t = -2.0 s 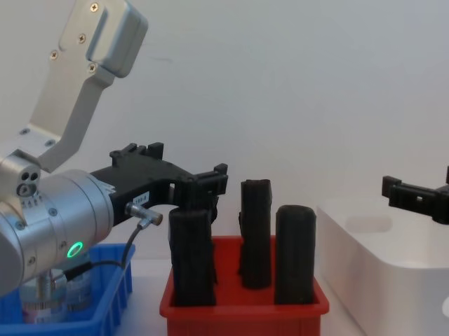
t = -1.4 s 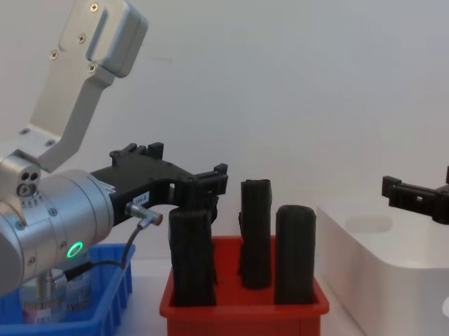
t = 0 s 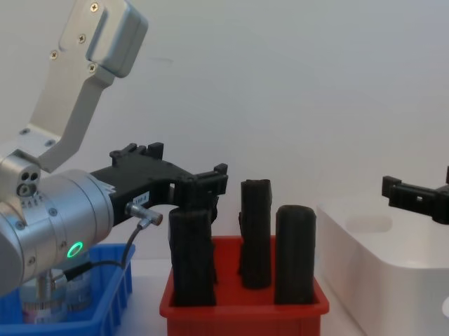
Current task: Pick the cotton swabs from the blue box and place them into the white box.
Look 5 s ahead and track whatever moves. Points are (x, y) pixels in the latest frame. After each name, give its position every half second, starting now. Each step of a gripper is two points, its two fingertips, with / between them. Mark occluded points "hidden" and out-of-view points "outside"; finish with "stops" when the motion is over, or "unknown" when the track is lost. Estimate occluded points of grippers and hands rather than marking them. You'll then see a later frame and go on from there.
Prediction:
black roll of bags: (295, 266) (295, 266) (295, 266) (295, 266) (295, 266) (295, 266) (295, 266) (292, 265) (293, 220) (294, 175) (332, 131)
right gripper: (388, 188)/(448, 175) (382, 190)/(445, 176) (342, 217)/(398, 201) (310, 222)/(366, 206) (279, 228)/(334, 212) (253, 234)/(306, 218) (249, 236)/(300, 220) (258, 233)/(288, 223) (267, 182)/(296, 174) (276, 130)/(304, 124) (317, 87)/(344, 82)

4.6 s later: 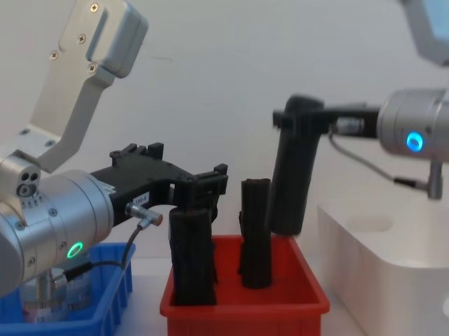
black roll of bags: (294, 166) (341, 122) (388, 79) (407, 97) (404, 191) hidden hidden hidden hidden hidden hidden
left gripper: (222, 176)/(157, 153) (222, 176)/(157, 153) (222, 176)/(157, 153) (222, 176)/(157, 153) (222, 176)/(157, 153) (219, 178)/(155, 154) (196, 189)/(131, 165) (161, 204)/(94, 182) (145, 215)/(77, 194) (126, 223)/(58, 204) (91, 243)/(21, 226)
right gripper: (278, 120)/(306, 114) (327, 78)/(353, 74) (375, 37)/(401, 33) (392, 56)/(416, 52) (379, 104)/(413, 97) (368, 126)/(409, 118) (365, 131)/(407, 123) stops

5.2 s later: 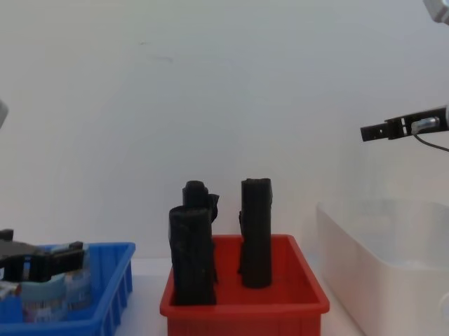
cotton swab jar with blue lid: (44, 302) (44, 302) (44, 302) (44, 302) (42, 302) (40, 302) (38, 302) (33, 302) (28, 291) (25, 257) (50, 212)
left gripper: (78, 254)/(7, 238) (79, 259)/(9, 242) (79, 264)/(12, 247) (76, 271)/(14, 253) (71, 282)/(15, 266) (66, 293)/(17, 279) (61, 300)/(16, 287) (55, 301)/(12, 288) (51, 288)/(7, 277) (49, 251)/(6, 242) (73, 206)/(31, 197)
right gripper: (365, 134)/(406, 125) (365, 134)/(406, 125) (365, 134)/(406, 125) (365, 134)/(406, 125) (365, 134)/(406, 125) (365, 134)/(406, 125) (365, 134)/(406, 125) (365, 134)/(406, 125) (365, 134)/(406, 125) (364, 134)/(406, 125) (350, 131)/(394, 119)

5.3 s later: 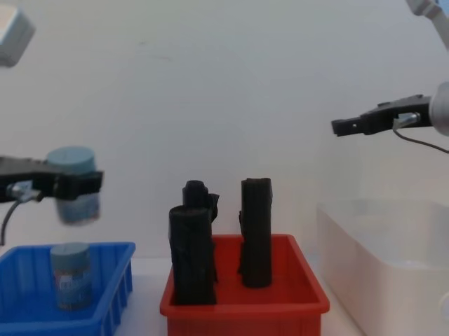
cotton swab jar with blue lid: (75, 186) (137, 148) (161, 119) (172, 98) (180, 95) (189, 99) (191, 101) (194, 103) (197, 104) stops
left gripper: (98, 181)/(56, 171) (159, 145)/(118, 132) (183, 116)/(142, 103) (194, 94)/(152, 81) (201, 91)/(159, 78) (210, 94)/(168, 82) (213, 97)/(171, 84) (216, 98)/(174, 85) (219, 99)/(177, 86) stops
right gripper: (336, 127)/(382, 112) (304, 123)/(346, 101) (289, 129)/(329, 101) (272, 143)/(307, 110) (261, 146)/(294, 115) (247, 147)/(278, 116) (228, 149)/(258, 116) (213, 151)/(243, 116) (200, 153)/(231, 119) (190, 152)/(223, 121) (179, 152)/(215, 123)

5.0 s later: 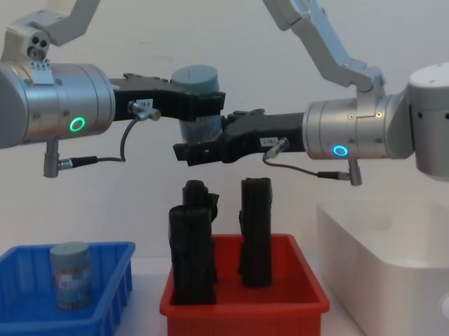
cotton swab jar with blue lid: (198, 106) (196, 107) (196, 108) (196, 108) (212, 111) (239, 117) (286, 128) (339, 136) (372, 146) (376, 170) (384, 231)
left gripper: (220, 102)/(177, 89) (218, 103)/(176, 90) (218, 104)/(176, 90) (222, 105)/(171, 88) stops
right gripper: (179, 152)/(215, 123) (175, 150)/(210, 124) (177, 147)/(203, 128) (177, 147)/(203, 128) (194, 148)/(220, 130) (222, 150)/(248, 133) (269, 158)/(295, 143) (321, 165)/(347, 152) (350, 172)/(376, 162) (350, 171)/(387, 165) (344, 170)/(386, 164)

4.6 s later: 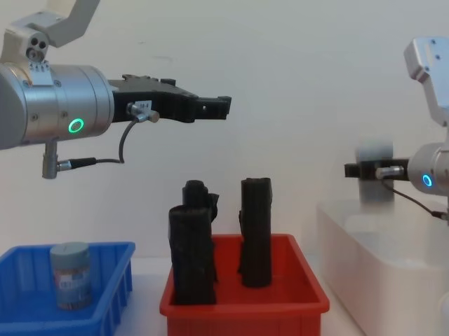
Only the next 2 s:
cotton swab jar with blue lid: (375, 175) (386, 246) (387, 260) stops

